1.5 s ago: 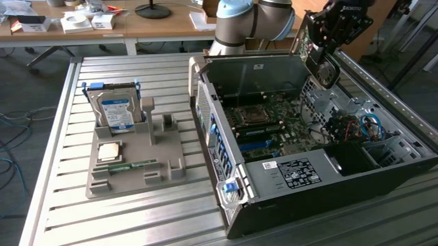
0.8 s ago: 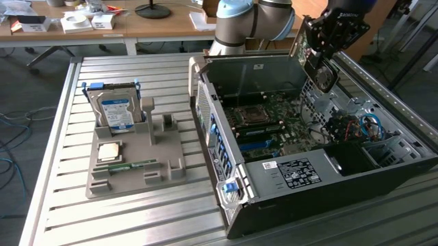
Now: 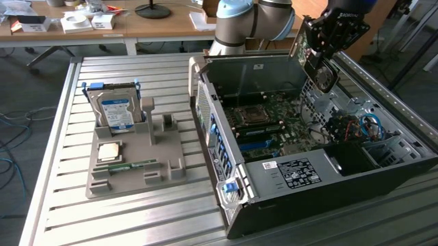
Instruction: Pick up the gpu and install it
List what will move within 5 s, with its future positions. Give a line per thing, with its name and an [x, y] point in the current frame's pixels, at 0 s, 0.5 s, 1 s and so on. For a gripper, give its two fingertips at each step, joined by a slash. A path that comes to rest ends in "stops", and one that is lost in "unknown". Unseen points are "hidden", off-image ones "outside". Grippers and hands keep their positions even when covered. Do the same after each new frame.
graphics card: [315, 61] [315, 61] [315, 61] [314, 62] [313, 63] [312, 63] [311, 64] [310, 64] stops

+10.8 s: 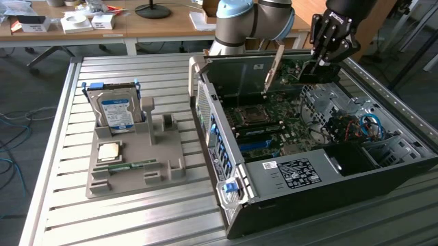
graphics card: [303, 71] [303, 72] [302, 72] [302, 73] [301, 73] [301, 73] [301, 73] [299, 74] [297, 74] [296, 75] [294, 76]
gripper: [312, 66]/[315, 71] [312, 66]/[315, 71] [312, 66]/[315, 71] [311, 67]/[315, 71] [309, 69]/[313, 73] [309, 69]/[313, 73] [309, 69]/[313, 73] [308, 69]/[312, 74] [306, 70]/[309, 74] [303, 70]/[307, 75] [301, 71]/[305, 76]

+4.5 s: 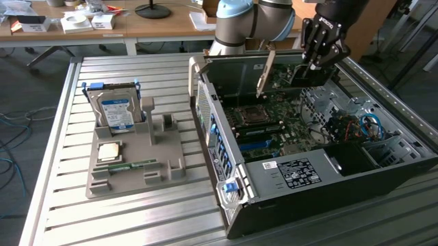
graphics card: [296, 75] [294, 76] [293, 76] [292, 78] [291, 79] [291, 79] [290, 80] [290, 81] stops
gripper: [303, 70]/[307, 75] [301, 71]/[305, 76] [301, 71]/[305, 76] [300, 73]/[304, 78] [300, 75]/[303, 79] [300, 75]/[303, 79] [299, 76]/[303, 80] stops

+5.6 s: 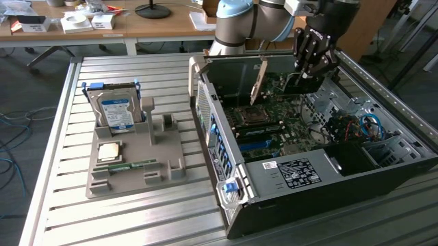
graphics card: [287, 83] [285, 86] [284, 89] [282, 90] [281, 92] [280, 93] [279, 95] [280, 96] [281, 97] [282, 99] [281, 101]
gripper: [296, 78]/[299, 83] [295, 80]/[298, 85] [293, 84]/[296, 88] [291, 86]/[294, 91] [288, 88]/[291, 93] [288, 89]/[291, 94] [288, 90]/[291, 95] [288, 91]/[291, 96] [290, 94]/[293, 98] stops

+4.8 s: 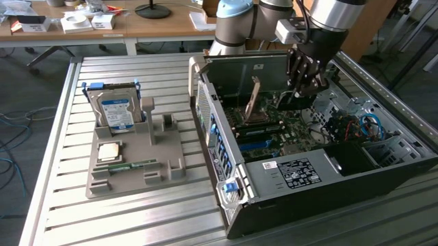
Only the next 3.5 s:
graphics card: [281, 100] [280, 102] [279, 104] [278, 107] [278, 108] stops
gripper: [290, 96]/[293, 101] [288, 98]/[292, 103] [288, 100]/[290, 105] [286, 102]/[289, 107] [286, 103]/[289, 108] stops

